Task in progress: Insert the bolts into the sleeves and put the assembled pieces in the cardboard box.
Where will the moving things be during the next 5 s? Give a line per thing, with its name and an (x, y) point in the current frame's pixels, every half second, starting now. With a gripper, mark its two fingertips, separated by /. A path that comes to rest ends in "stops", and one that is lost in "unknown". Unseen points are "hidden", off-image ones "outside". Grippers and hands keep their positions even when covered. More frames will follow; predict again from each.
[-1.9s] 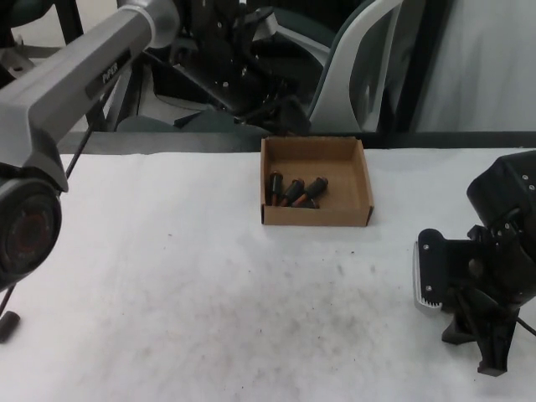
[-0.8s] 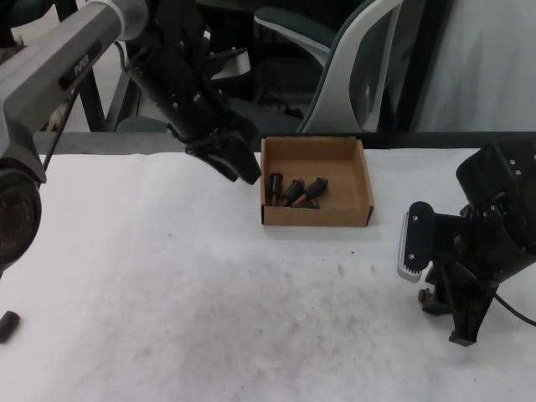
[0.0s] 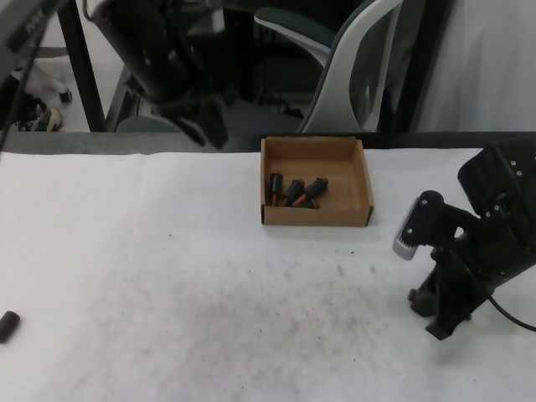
rusty bolt: (440, 306) (432, 283) (451, 241) (478, 273) (499, 296) (496, 280) (496, 277) (494, 268) (481, 272) (463, 336) hidden
black sleeve: (7, 327) (7, 327) (7, 327) (7, 327) (7, 327) (7, 327) (7, 327) (8, 327) (34, 301) (38, 276) (33, 290)
left gripper: (221, 146)/(202, 144) (190, 137)/(173, 137) (134, 206)/(115, 205) (68, 246)/(51, 245) (17, 287)/(0, 285) (24, 329)/(0, 326) (23, 339)/(0, 336) (21, 339)/(2, 337) (47, 310)/(32, 308) (59, 286)/(48, 280) (58, 303)/(47, 293)
right gripper: (436, 335)/(417, 309) (428, 295)/(410, 279) (432, 240)/(427, 224) (460, 268)/(457, 251) (481, 288)/(480, 270) (479, 271)/(479, 253) (478, 267)/(478, 250) (477, 257)/(477, 240) (464, 257)/(465, 242) (441, 322)/(443, 307) (442, 390)/(444, 387)

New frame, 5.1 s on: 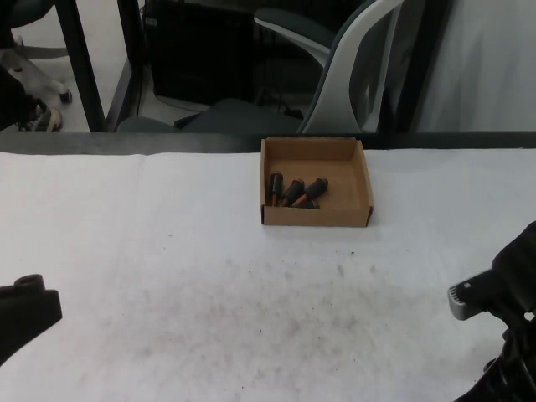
rusty bolt: hidden hidden hidden hidden hidden (491, 318) (482, 253) (457, 204) (366, 217) (292, 226) (286, 228)
black sleeve: (33, 294) (32, 284) (32, 284) (33, 285) (35, 286) (70, 314) (160, 308) (235, 301) (251, 296) (264, 292) (264, 294)
left gripper: (59, 307)/(47, 297) (59, 297)/(47, 287) (59, 297)/(47, 287) (60, 298)/(49, 288) (62, 299)/(50, 289) (92, 335)/(80, 318) (180, 327)/(168, 308) (253, 320)/(242, 299) (269, 313)/(259, 294) (281, 308)/(272, 290) (281, 310)/(272, 291)
right gripper: (444, 400)/(446, 400) (459, 400)/(456, 400) (465, 400)/(452, 400) (469, 400)/(458, 400) (472, 400)/(463, 400) (476, 316)/(475, 304) (466, 254)/(471, 237) (441, 206)/(449, 186) (351, 217)/(359, 200) (277, 224)/(285, 211) (271, 225)/(279, 212)

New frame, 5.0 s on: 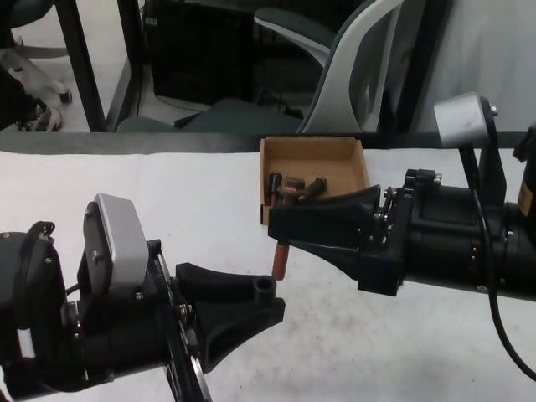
rusty bolt: (286, 228) (276, 242) (273, 246) (271, 250) (268, 253) (275, 298) (288, 233) (297, 173) (296, 143) (294, 141) (293, 162)
black sleeve: (264, 294) (265, 297) (268, 296) (270, 295) (271, 291) (274, 291) (289, 227) (298, 166) (297, 135) (295, 134) (294, 155)
left gripper: (281, 310)/(272, 291) (282, 314)/(274, 296) (285, 310)/(276, 293) (288, 306)/(278, 290) (291, 300)/(280, 285) (293, 297)/(282, 282) (302, 233)/(289, 222) (308, 170)/(294, 163) (307, 138)/(291, 133) (304, 137)/(289, 133) (303, 158)/(288, 154)
right gripper: (271, 225)/(279, 212) (264, 236)/(271, 222) (259, 241)/(271, 225) (255, 246)/(271, 227) (251, 250)/(271, 229) (276, 250)/(296, 219) (394, 299)/(401, 281) (488, 339)/(489, 326) (522, 361)/(524, 348) (533, 380)/(534, 367) outside

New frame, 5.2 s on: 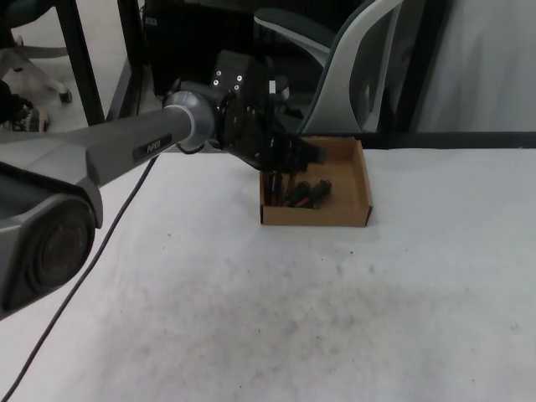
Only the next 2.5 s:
black sleeve: (294, 162) (296, 175) (301, 173) stops
left gripper: (302, 165)/(287, 161) (309, 165)/(281, 160) (296, 130)/(272, 130) (261, 147)/(238, 144) (130, 159)/(121, 141) (24, 344)/(20, 328)

